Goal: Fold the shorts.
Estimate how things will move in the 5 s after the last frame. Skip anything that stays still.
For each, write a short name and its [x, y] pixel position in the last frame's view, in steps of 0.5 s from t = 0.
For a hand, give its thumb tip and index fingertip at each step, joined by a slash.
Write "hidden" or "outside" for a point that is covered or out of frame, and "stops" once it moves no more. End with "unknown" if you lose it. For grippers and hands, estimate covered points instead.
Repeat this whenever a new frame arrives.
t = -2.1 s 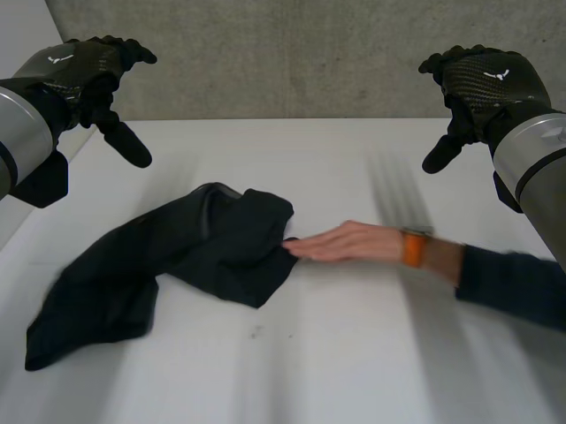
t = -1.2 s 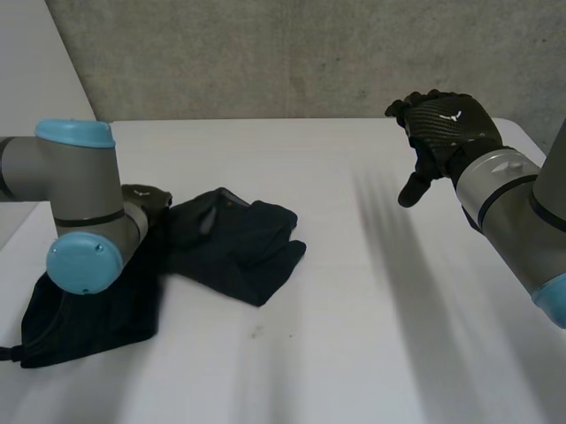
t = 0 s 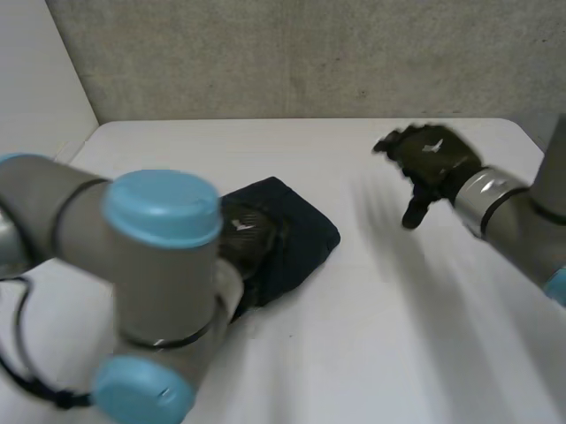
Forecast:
dark navy shorts: [223, 262] [223, 264] [229, 255] [269, 252] [318, 251] [311, 259] [308, 259] [299, 256] [286, 256] [283, 257] [282, 254]
left gloved robot hand: [272, 265]/[285, 233] [190, 346]/[191, 305] [178, 268]/[181, 233] [179, 206]/[186, 181] [184, 149]/[195, 134] [224, 197]/[234, 130] [237, 241]/[254, 176] [240, 209]/[249, 175] [209, 216]/[216, 169] [227, 355]/[239, 284] [246, 340]/[252, 297]
right gloved robot hand: [408, 226]/[374, 149] [324, 284]/[299, 225] [328, 200]/[311, 157] [351, 151]/[338, 114] [378, 110]/[368, 78] [382, 177]/[365, 131] [388, 261]/[369, 211] [392, 274]/[367, 217] [397, 285]/[368, 227] [409, 291]/[380, 249] [408, 297]/[376, 250]

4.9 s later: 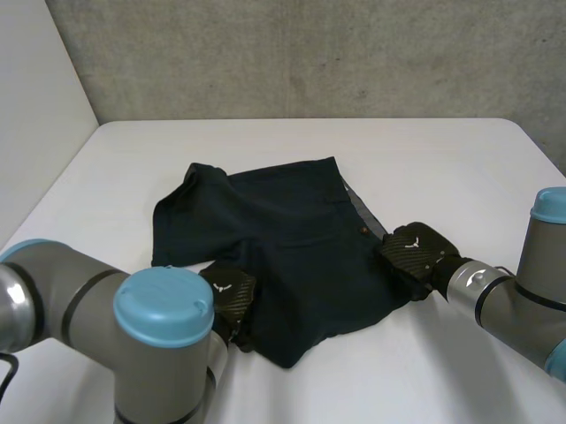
dark navy shorts: [283, 256] [279, 244] [270, 245] [262, 246] [255, 247] [256, 247] [256, 246] [249, 250] [255, 224] [252, 99] [290, 224]
left gloved robot hand: [248, 348]/[253, 305] [239, 309]/[249, 268] [212, 286]/[222, 251] [184, 264]/[194, 234] [156, 241]/[167, 214] [225, 287]/[235, 235] [208, 262]/[208, 228] [164, 265]/[178, 240] [184, 166]/[194, 141] [153, 75]/[157, 40] [170, 285]/[195, 241]
right gloved robot hand: [409, 294]/[377, 250] [407, 307]/[374, 251] [388, 279]/[361, 232] [369, 252]/[349, 214] [353, 228]/[337, 196] [358, 235]/[341, 199] [363, 242]/[347, 204] [376, 278]/[350, 243] [349, 193]/[333, 164] [363, 97]/[346, 53] [392, 268]/[368, 231]

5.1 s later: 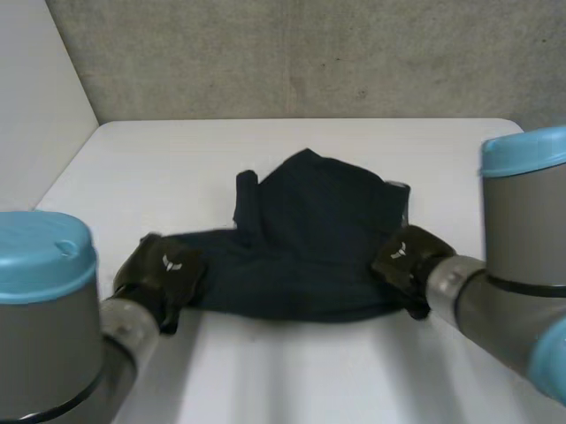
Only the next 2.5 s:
dark navy shorts: [297, 249] [305, 201] [299, 165] [288, 212] [292, 269] [308, 294]
left gloved robot hand: [173, 327]/[203, 281] [188, 197]/[206, 152] [210, 140]/[215, 103] [199, 264]/[208, 229] [183, 348]/[199, 312] [184, 355]/[201, 314]
right gloved robot hand: [398, 302]/[372, 267] [416, 187]/[393, 151] [394, 157]/[376, 119] [390, 260]/[369, 225] [420, 328]/[393, 291] [439, 360]/[409, 320]

